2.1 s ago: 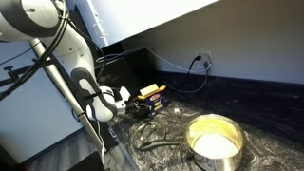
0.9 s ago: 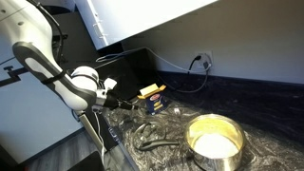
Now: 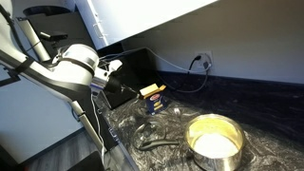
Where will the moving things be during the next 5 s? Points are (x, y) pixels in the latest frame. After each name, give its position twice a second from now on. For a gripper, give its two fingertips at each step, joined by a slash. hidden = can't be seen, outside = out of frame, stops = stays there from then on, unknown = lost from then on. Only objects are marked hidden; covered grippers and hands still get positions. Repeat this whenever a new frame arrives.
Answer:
gripper: (137, 93)/(142, 97) (137, 93)/(142, 98) (139, 94)/(139, 105) (145, 100)/(138, 114) (148, 100)/(137, 115) (148, 100)/(136, 114) (148, 105)/(132, 116) (148, 107)/(131, 114) (148, 111)/(131, 115) (147, 117)/(131, 118) (149, 122)/(133, 120)

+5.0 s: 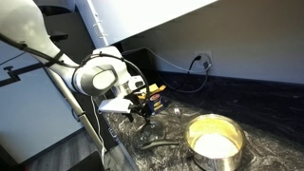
glass pot lid with black handle: (150, 135) (150, 135) (150, 135) (148, 132) (154, 124) (163, 114) (174, 108) (191, 115) (205, 126) (210, 131) (213, 131)
gripper: (149, 122)/(133, 120) (149, 126)/(137, 123) (146, 127)/(143, 127) (145, 126)/(143, 125) (144, 113)/(142, 112) (157, 100)/(155, 100) (168, 97)/(165, 97) (183, 104)/(180, 103) (197, 114)/(193, 112) (203, 121)/(199, 118) (209, 120)/(205, 118)

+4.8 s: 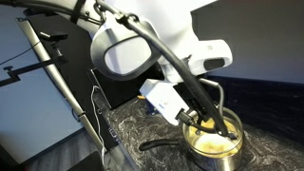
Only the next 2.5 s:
gripper: (207, 120)/(203, 117) (208, 120)/(205, 118) (209, 123)/(205, 120) (210, 124)/(196, 114) (200, 113)/(177, 104) (182, 97)/(160, 95)

